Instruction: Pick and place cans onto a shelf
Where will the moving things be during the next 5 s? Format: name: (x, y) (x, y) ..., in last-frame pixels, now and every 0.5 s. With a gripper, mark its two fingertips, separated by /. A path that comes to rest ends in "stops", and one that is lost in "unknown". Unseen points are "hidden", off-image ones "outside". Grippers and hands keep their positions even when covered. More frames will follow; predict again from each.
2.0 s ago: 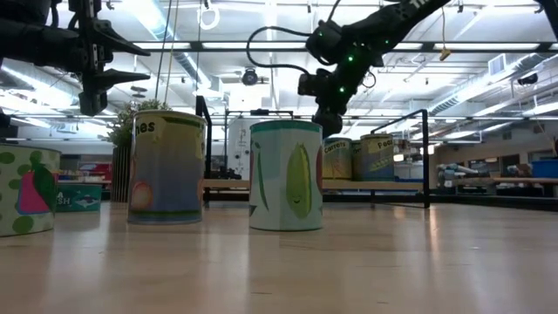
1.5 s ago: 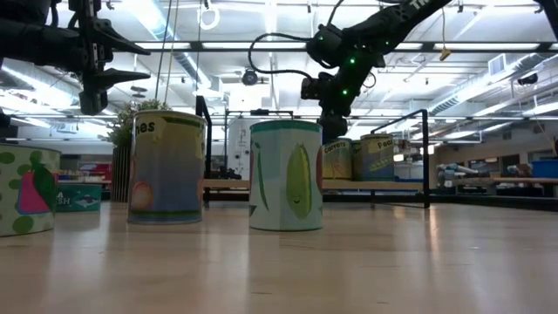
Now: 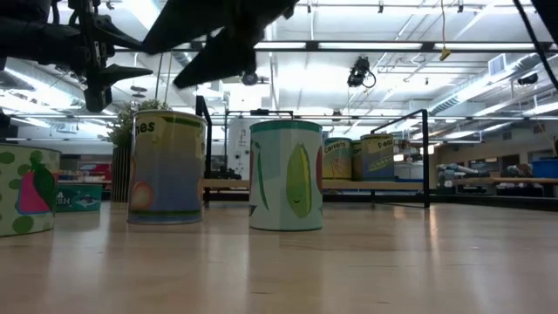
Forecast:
yellow and blue peaches can: (167, 167) (167, 167) (169, 167) (190, 162) (235, 149) (279, 136) (305, 142) (315, 153) (319, 155) stops
robot's right gripper: (151, 56)/(180, 88) (139, 104)/(168, 116) (154, 126)/(180, 133) (155, 140)/(174, 146) (194, 106)/(204, 114) (277, 108)/(280, 114) (308, 143)/(312, 147) (324, 154)/(327, 155) (342, 138)/(343, 135) (298, 128)/(299, 120) (327, 147)/(323, 131)

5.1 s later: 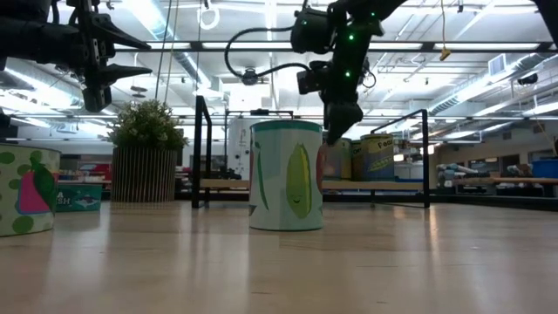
yellow and blue peaches can: (323, 156) (324, 156) (324, 156) (329, 156) (332, 157) (334, 157) (338, 157) (343, 157) stops
robot's left gripper: (151, 71)/(150, 49) (151, 71)/(150, 49) (151, 71)/(150, 49) (151, 71)/(150, 49) (151, 71)/(150, 49) (150, 67)/(149, 45) (150, 67)/(149, 44) (150, 67)/(149, 44) (150, 67)/(149, 44) (150, 52)/(146, 28) (154, 51)/(149, 30)
robot's right gripper: (329, 145)/(326, 130) (291, 125)/(291, 110) (297, 133)/(298, 117) (322, 142)/(320, 125) (294, 130)/(296, 116) (313, 148)/(310, 129) (329, 151)/(326, 132) (314, 146)/(314, 127) (324, 148)/(322, 129) (302, 143)/(300, 135) (272, 66)/(272, 93)

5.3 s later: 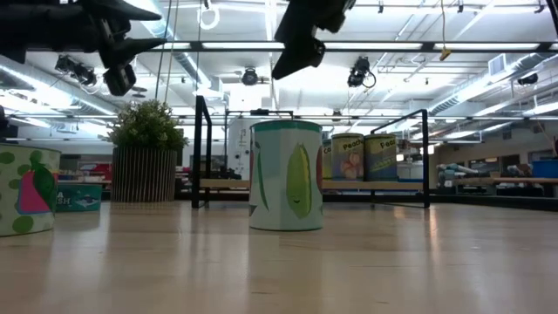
green polka-dot peas can: (17, 189) (17, 189) (17, 189) (17, 189) (17, 189) (17, 189) (17, 189) (16, 189) (61, 174) (221, 111) (285, 120)
robot's left gripper: (167, 41)/(162, 19) (166, 21)/outside (114, 78)/(115, 54) (52, 100)/(43, 65) outside outside (51, 169)/outside (37, 195)/outside (84, 177)/(54, 163) (235, 120)/(233, 104) (294, 125)/(293, 120)
robot's right gripper: (278, 43)/(275, 78) (331, 12)/(314, 53) (282, 2)/(273, 41) (288, 69)/(280, 93) (277, 60)/(273, 88) (276, 60)/(273, 89) (272, 57)/(272, 87) (270, 56)/(271, 87) (291, 46)/(292, 74) (319, 39)/(329, 63) (355, 65)/(374, 79)

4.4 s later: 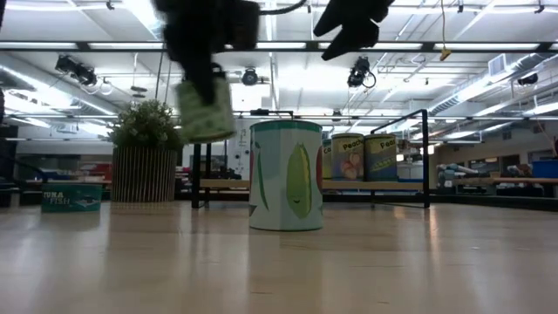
green polka-dot peas can: (206, 111) (282, 114) (296, 142) (309, 160) (315, 164) (316, 165) (318, 166) (319, 167) (318, 167) (316, 166) (310, 166)
robot's left gripper: (217, 124)/(214, 105) (287, 120)/(285, 113) (304, 148)/(307, 147) (315, 155)/(318, 154) (318, 153)/(324, 153) (302, 148)/(300, 150) (292, 144)/(295, 152) (305, 149)/(318, 145) (311, 152)/(325, 153) (315, 154)/(326, 154) (305, 160)/(300, 162)
robot's right gripper: (315, 36)/(322, 59) (346, 61)/(363, 76) (370, 75)/(391, 84) (370, 75)/(390, 84) (369, 74)/(389, 83) (368, 73)/(387, 83) (368, 73)/(387, 83) (367, 73)/(385, 82) (363, 71)/(382, 81) stops

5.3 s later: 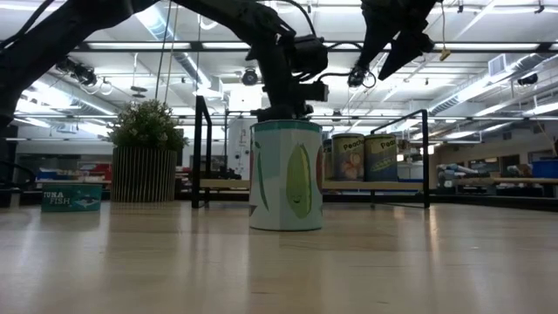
green polka-dot peas can: (306, 166) (305, 166) hidden hidden hidden hidden (315, 166) (315, 166) (318, 166) (325, 166) (330, 166)
robot's left gripper: (305, 153)/(299, 155) (289, 147)/(302, 144) (284, 160)/(298, 157) (288, 161)/(294, 159) (294, 159)/(294, 159) (321, 151)/(321, 152) (326, 147)/(321, 152) (316, 125)/(315, 123) (294, 156)/(297, 151) (310, 159)/(316, 156) (305, 144)/(312, 140)
robot's right gripper: (360, 68)/(379, 80) (360, 68)/(378, 79) (359, 66)/(377, 79) (359, 66)/(376, 78) (359, 65)/(376, 78) (358, 65)/(376, 78) (357, 64)/(375, 78) (357, 65)/(375, 78) (357, 64)/(375, 77) (359, 64)/(376, 77) (383, 54)/(399, 71)

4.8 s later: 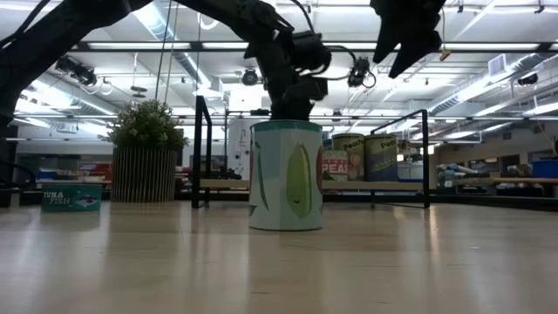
robot's left gripper: (303, 151)/(308, 148) (307, 134)/(316, 131) (315, 146)/(322, 141) (324, 151)/(329, 148) (327, 153)/(331, 150) (326, 154)/(330, 151) (328, 119)/(330, 118) (302, 106)/(303, 104) (212, 72)/(210, 68) (173, 54)/(169, 50) (18, 78)/(10, 71)
robot's right gripper: (374, 65)/(389, 78) (393, 42)/(406, 63) (380, 54)/(401, 67) (380, 55)/(400, 68) (379, 55)/(400, 68) (379, 55)/(400, 68) (385, 54)/(404, 68) (402, 41)/(407, 60) (412, 43)/(412, 79) (408, 40)/(409, 76) (408, 33)/(404, 70)

